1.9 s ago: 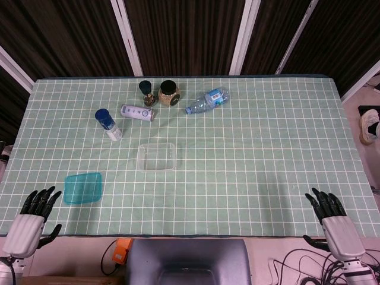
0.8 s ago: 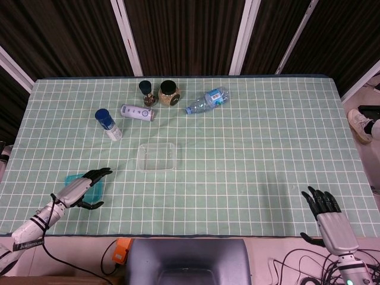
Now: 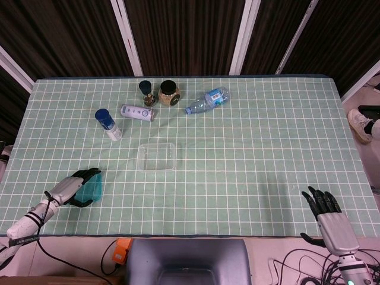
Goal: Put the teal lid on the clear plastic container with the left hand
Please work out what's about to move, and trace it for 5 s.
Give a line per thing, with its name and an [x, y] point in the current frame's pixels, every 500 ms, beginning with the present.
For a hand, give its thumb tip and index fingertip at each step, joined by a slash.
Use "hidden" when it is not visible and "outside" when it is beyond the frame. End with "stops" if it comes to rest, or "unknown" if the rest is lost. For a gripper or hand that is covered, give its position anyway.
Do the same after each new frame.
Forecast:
teal plastic lid: [83, 188] [83, 188] [82, 188] [81, 187] [80, 188] [80, 186] [83, 180] [110, 162] [126, 155] [134, 150] [143, 155]
left robot hand: [92, 201]/[101, 172] [92, 202]/[101, 173] [91, 201]/[99, 173] [89, 200]/[97, 172] [89, 201]/[96, 172] [88, 201]/[94, 171] [90, 194]/[98, 162] [116, 176]/[128, 145] [134, 170]/[144, 139] [144, 163]/[150, 134] [153, 169]/[160, 139]

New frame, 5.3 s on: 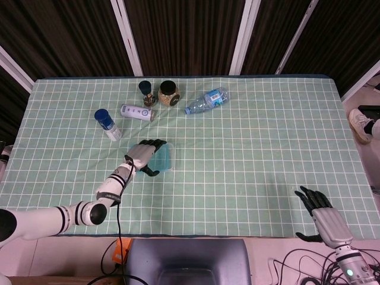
left robot hand: [159, 172]/[166, 142] [161, 171]/[169, 142] [163, 171]/[171, 142] [164, 172]/[173, 143] [165, 172]/[173, 143] [164, 171]/[172, 142] [163, 172]/[171, 143] [164, 172]/[172, 144] [163, 173]/[171, 144] [160, 173]/[171, 144] [150, 173]/[163, 149]

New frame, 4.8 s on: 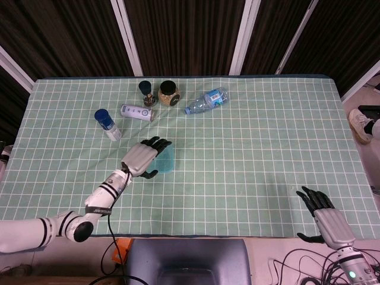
left robot hand: [157, 171]/[172, 142] [140, 176]/[150, 160] [144, 172]/[155, 155] [150, 168]/[161, 150] [147, 169]/[158, 151] [147, 170]/[158, 151] [148, 171]/[160, 152] [143, 179]/[156, 160] [143, 182]/[156, 162] stops

